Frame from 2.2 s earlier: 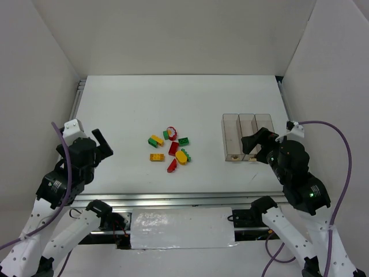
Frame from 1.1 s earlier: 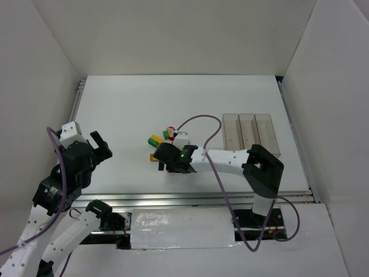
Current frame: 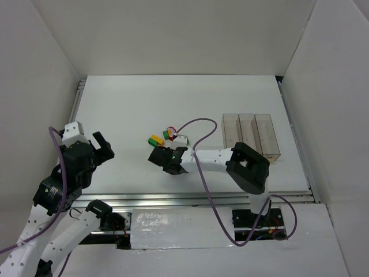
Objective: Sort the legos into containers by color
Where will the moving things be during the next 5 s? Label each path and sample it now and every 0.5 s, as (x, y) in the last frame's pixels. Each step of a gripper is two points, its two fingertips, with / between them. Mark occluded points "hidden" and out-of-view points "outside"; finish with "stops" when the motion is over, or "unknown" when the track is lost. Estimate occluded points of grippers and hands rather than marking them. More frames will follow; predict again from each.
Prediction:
red rectangular lego brick: hidden hidden (174, 148) (174, 148) (174, 148) (174, 148) (173, 148) (172, 149) (173, 145) (192, 133) (230, 128)
robot's right gripper: (170, 166)/(175, 167) (208, 131)/(213, 132) (232, 135)/(237, 136) (221, 133)/(237, 135) (174, 133)/(189, 135) (166, 141)/(179, 143) (167, 145)/(180, 147) (168, 146)/(177, 147) (168, 147)/(175, 147) (197, 118)/(204, 119) (229, 126)/(235, 127)

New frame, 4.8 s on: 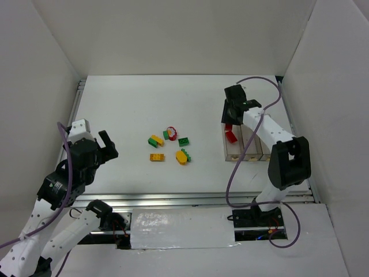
red rectangular lego brick: (228, 125) (232, 132) hidden hidden hidden hidden hidden hidden hidden (231, 129) (231, 129)
red oval lego with flower print: (172, 133) (172, 133) (172, 133) (172, 133) (174, 132) (177, 130) (182, 128) (182, 133) (180, 137) (179, 142) (180, 148)
small green square lego brick: (166, 135) (166, 135) (166, 135) (166, 135) (168, 133) (170, 130) (174, 127) hidden hidden hidden hidden
robot's left gripper: (91, 150)/(113, 143) (92, 149)/(114, 143) (93, 149)/(115, 143) (93, 149)/(115, 143) (93, 149)/(115, 143) (94, 149)/(116, 143) (110, 134)/(129, 129) (149, 134)/(162, 129) (171, 144)/(181, 142) (176, 146)/(181, 146) (177, 149)/(181, 151)
robot's right gripper: (226, 122)/(232, 123) (225, 125)/(240, 128) (172, 125)/(189, 122) (162, 130)/(179, 126) (165, 137)/(177, 134) (166, 137)/(177, 133) (175, 130)/(188, 125) (177, 145)/(189, 137) (175, 148)/(187, 139) (174, 151)/(185, 141) (181, 156)/(193, 143)

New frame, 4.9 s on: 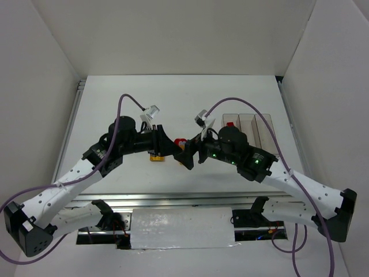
red oval lego with flower print: (180, 145) (179, 159) (181, 163) (185, 159) (208, 137) (229, 129) (233, 136) (232, 140) stops
small green square lego brick: hidden (169, 167) (171, 166) (171, 167) (165, 166) hidden hidden (171, 156) (177, 154) (182, 152) (184, 151)
robot's left gripper: (177, 149)/(181, 149) (175, 160)/(175, 167) (178, 162)/(177, 169) (176, 163)/(176, 170) (169, 162)/(170, 170) (156, 161)/(161, 166) (154, 158)/(160, 162) (172, 151)/(174, 154) (179, 149)/(180, 152) (186, 150)/(186, 153) (187, 150)/(187, 153)
robot's right gripper: (175, 156)/(188, 142) (191, 166)/(195, 150) (185, 170)/(185, 155) (178, 167)/(177, 161) (197, 137)/(200, 134) (230, 128)/(237, 130) (223, 126)/(238, 130) (190, 157)/(192, 149) (185, 159)/(185, 152) (183, 158)/(183, 152) (183, 158)/(182, 151)

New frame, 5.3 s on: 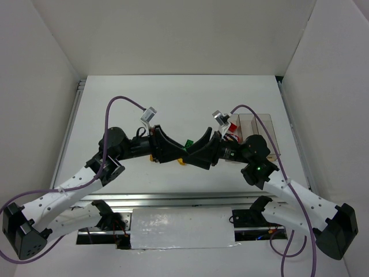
small green square lego brick: (184, 151) (184, 151) (184, 151) (182, 150) (182, 151) (220, 124) hidden (243, 126) (243, 124) (243, 124) hidden
green rectangular lego brick: (189, 145) (189, 145) (189, 145) (189, 145) (189, 145) (189, 145) (189, 145) (189, 145) (189, 145) (189, 145) (205, 132)
robot's left gripper: (187, 150)/(188, 153) (187, 148)/(188, 151) (186, 148)/(187, 152) (184, 147)/(185, 151) (178, 137)/(185, 143) (137, 142)/(156, 137) (127, 148)/(147, 141) (121, 147)/(142, 143) (111, 151)/(133, 148) stops
robot's right gripper: (183, 159)/(182, 152) (182, 159)/(181, 153) (182, 158)/(181, 153) (180, 157)/(180, 153) (180, 156)/(181, 153) (235, 124)/(240, 128) (246, 126)/(252, 131) (230, 124)/(246, 133) (178, 131)/(196, 135) (183, 144)/(195, 146) (195, 136)/(201, 138)

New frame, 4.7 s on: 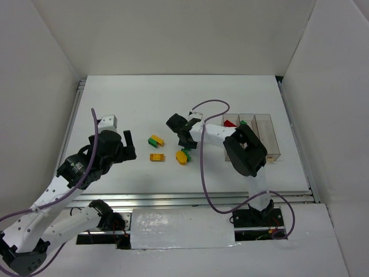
green rectangular lego brick: (189, 145) (215, 124) (244, 131) hidden (246, 138) stops
yellow oval lego: (181, 158) (181, 158) (181, 158) (181, 158) (181, 158) (181, 158) (172, 162) (166, 164) (171, 160) (172, 163) (171, 171)
flat green lego plate: (186, 155) (186, 155) (186, 155) (186, 155) (186, 155) hidden hidden hidden (175, 156) (177, 160) (178, 168)
robot's left gripper: (111, 150)/(133, 148) (113, 150)/(135, 148) (115, 151)/(136, 149) (115, 151)/(137, 149) (114, 151)/(136, 149) (114, 151)/(136, 149) (124, 152)/(144, 150) (158, 158)/(171, 154) (169, 160)/(174, 159) (169, 159)/(173, 161) (171, 169)/(171, 175)
robot's right gripper: (187, 144)/(193, 146) (214, 122)/(220, 125) (244, 128)/(251, 131) (242, 126)/(253, 133) (183, 149)/(200, 144) (178, 161)/(189, 155) (176, 167)/(185, 162) (166, 167)/(176, 160) (168, 164)/(177, 158) (168, 174)/(179, 159) (176, 182)/(181, 166)

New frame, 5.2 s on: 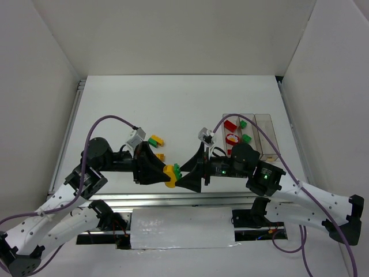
yellow oval lego: (170, 176) (169, 179) (166, 178) (158, 163) (153, 164) (152, 164) (170, 158) (174, 162) (183, 154) (224, 127) (261, 124)
flat green lego plate: (177, 173) (178, 177) (189, 166) (223, 128) (249, 135) (253, 149) hidden hidden hidden hidden (253, 149)
robot's left gripper: (171, 171)/(170, 178) (170, 175)/(169, 182) (167, 174)/(166, 182) (154, 158)/(159, 162) (149, 160)/(155, 164) (148, 159)/(154, 163) (168, 154)/(171, 158) (174, 159)/(174, 164) (168, 149)/(175, 159) (128, 142)/(148, 143) (124, 151)/(144, 153)
robot's right gripper: (175, 182)/(179, 169) (174, 183)/(174, 177) (184, 173)/(184, 167) (230, 126)/(237, 128) (249, 130)/(255, 133) (236, 125)/(251, 132) (184, 166)/(185, 153) (175, 172)/(173, 166) (174, 167)/(175, 161) (233, 124)/(239, 126) (266, 119)/(271, 124)

